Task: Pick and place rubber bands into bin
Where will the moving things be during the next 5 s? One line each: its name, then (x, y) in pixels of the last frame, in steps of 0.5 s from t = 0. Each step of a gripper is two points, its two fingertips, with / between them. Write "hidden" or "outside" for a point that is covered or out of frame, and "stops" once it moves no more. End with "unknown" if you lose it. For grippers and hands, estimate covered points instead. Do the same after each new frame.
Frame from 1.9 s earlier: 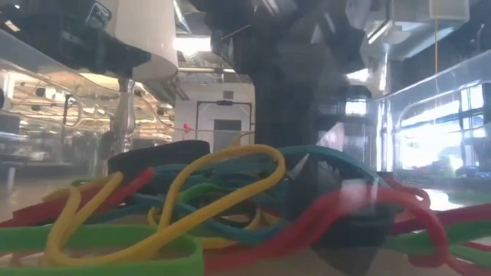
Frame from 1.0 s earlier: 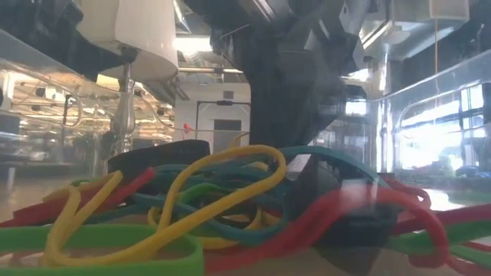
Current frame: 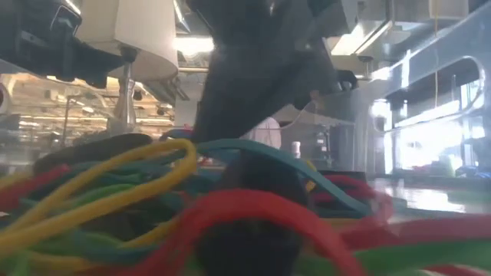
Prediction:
wide blue rubber band: (211, 157) (218, 139) (226, 122) (231, 111) (245, 130) (265, 158) (265, 156) stops
robot's right gripper: (210, 142)/(210, 142) (209, 140)/(209, 140) (210, 83)/(213, 85) outside/(237, 30) (276, 18)/(285, 51) (266, 64)/(267, 64) (270, 98)/(271, 98) (394, 133)/(394, 133) (482, 160)/(480, 161) (469, 173)/(468, 173) outside/(486, 203)

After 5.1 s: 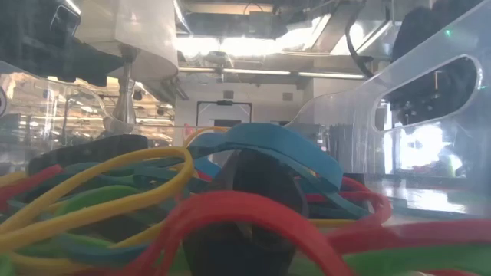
green rubber band: (464, 192) (443, 84) (304, 108) (190, 132) (175, 155) stops
teal rubber band: (426, 185) (426, 185) (426, 185) (426, 185) (426, 185) (426, 185) (426, 185) (426, 185) (415, 147) (376, 79) (234, 32)
robot's right gripper: (489, 204)/(488, 204) (404, 75)/(404, 75) outside (227, 130)/(228, 131) (203, 57)/(218, 91) (281, 28)/(280, 39) (381, 148)/(387, 151) (392, 199)/(398, 199) (404, 196)/(404, 196) (360, 17)/(360, 17) outside

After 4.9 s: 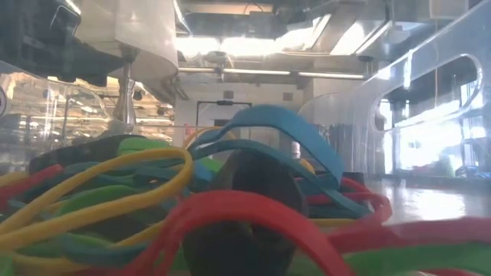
wide blue rubber band: (265, 144) (265, 150) (266, 164) stops
teal rubber band: (280, 12) (163, 91) (194, 125) (192, 134) stops
red rubber band: (399, 179) (399, 179) (399, 179) (399, 179) (399, 179) (399, 179) (399, 179) (399, 179) (396, 154) (390, 80) (345, 35)
robot's right gripper: outside (192, 66)/(193, 67) (214, 45)/(233, 79) (288, 72)/(284, 83) (363, 110)/(363, 114) (399, 156)/(407, 154) (408, 181)/(421, 180) (414, 188)/(415, 188) (385, 143)/(385, 143) (372, 43)/(372, 43) outside

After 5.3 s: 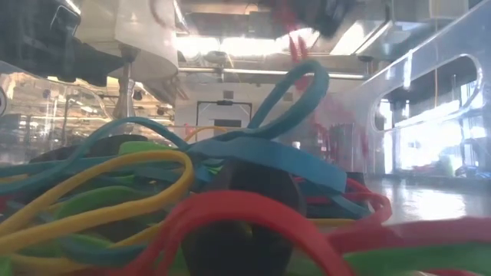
red rubber band: (284, 65) (130, 155) stops
robot's right gripper: outside (303, 21)/(295, 53) (357, 24)/(352, 28) (365, 25)/(364, 25) (383, 31)/(382, 31) (403, 20)/(403, 20) (412, 49)/(412, 49) (403, 56)/(400, 58) stops

